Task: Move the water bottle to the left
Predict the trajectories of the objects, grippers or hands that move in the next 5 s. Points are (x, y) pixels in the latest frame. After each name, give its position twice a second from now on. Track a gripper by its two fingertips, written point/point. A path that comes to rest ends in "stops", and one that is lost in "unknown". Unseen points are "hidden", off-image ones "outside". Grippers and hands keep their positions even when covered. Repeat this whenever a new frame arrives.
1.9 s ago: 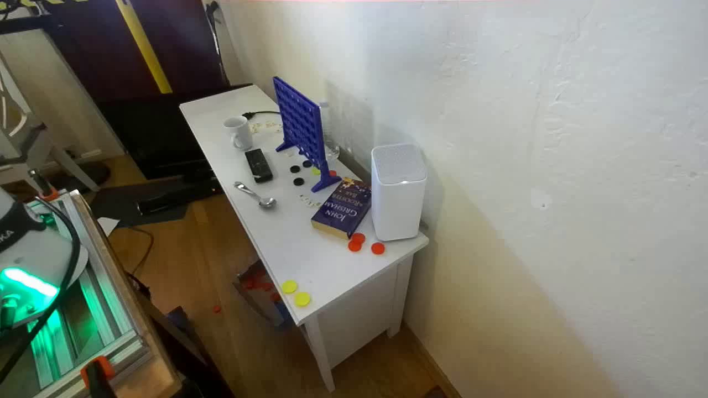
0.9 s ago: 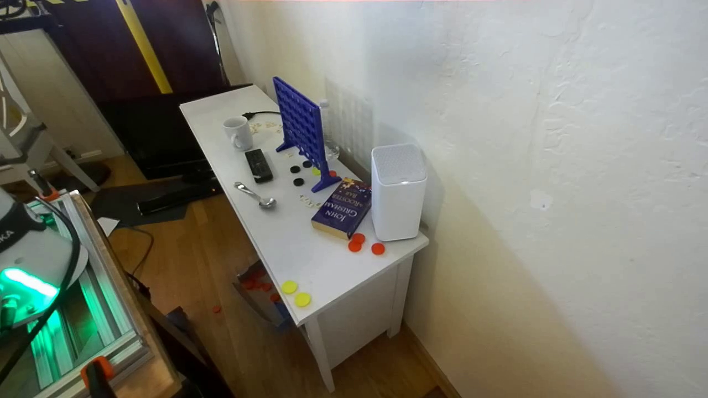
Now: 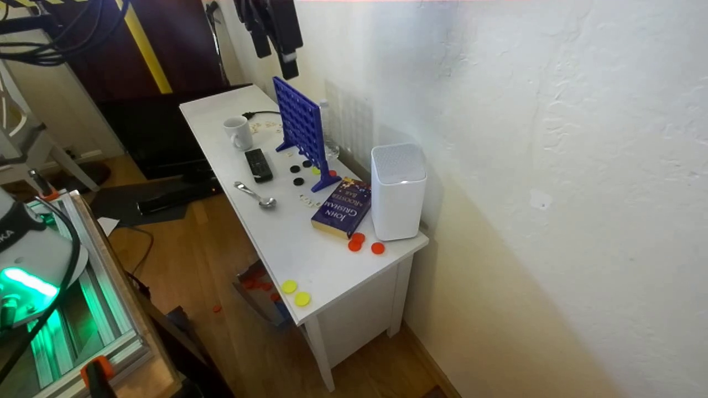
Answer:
gripper: (290, 77)/(267, 57) (272, 49)/(263, 35) (268, 39)/(261, 30) (270, 40)/(263, 30) (280, 38)/(266, 30) (307, 56)/(290, 50) (325, 72)/(308, 64) (327, 86)/(311, 77) (327, 87)/(312, 78) (325, 100)/(311, 89) (329, 105)/(316, 93)

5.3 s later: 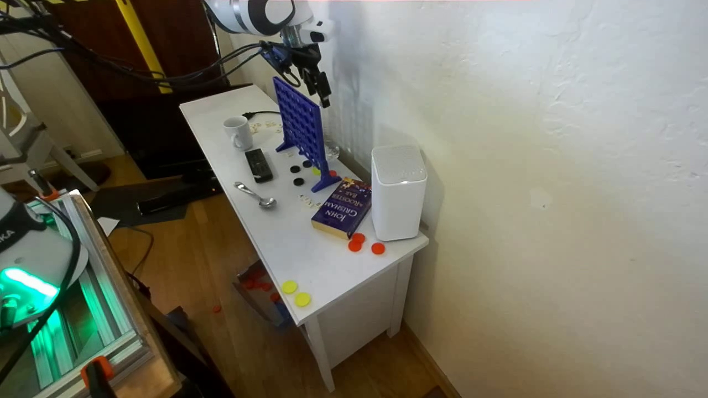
clear plastic water bottle: (327, 134) (327, 134) (327, 134) (327, 133) (326, 126) (315, 104) (286, 95) (273, 95) (261, 95) stops
gripper: (326, 107)/(314, 95) (324, 107)/(317, 101) (327, 106)/(317, 98) (326, 107)/(320, 103) (325, 100)/(320, 97) (313, 72)/(308, 69) (281, 64)/(275, 62) (274, 63)/(267, 62) (258, 66)/(250, 66) stops

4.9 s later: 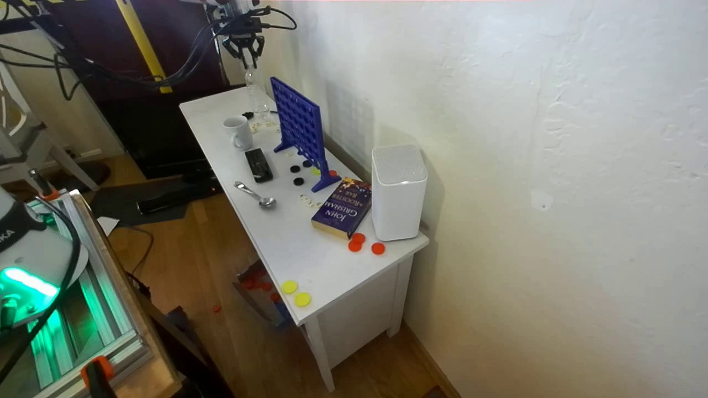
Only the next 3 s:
gripper: (256, 68)/(248, 68) (259, 70)/(251, 71) (259, 71)/(251, 72) (261, 63)/(242, 65) outside/(235, 2) outside outside

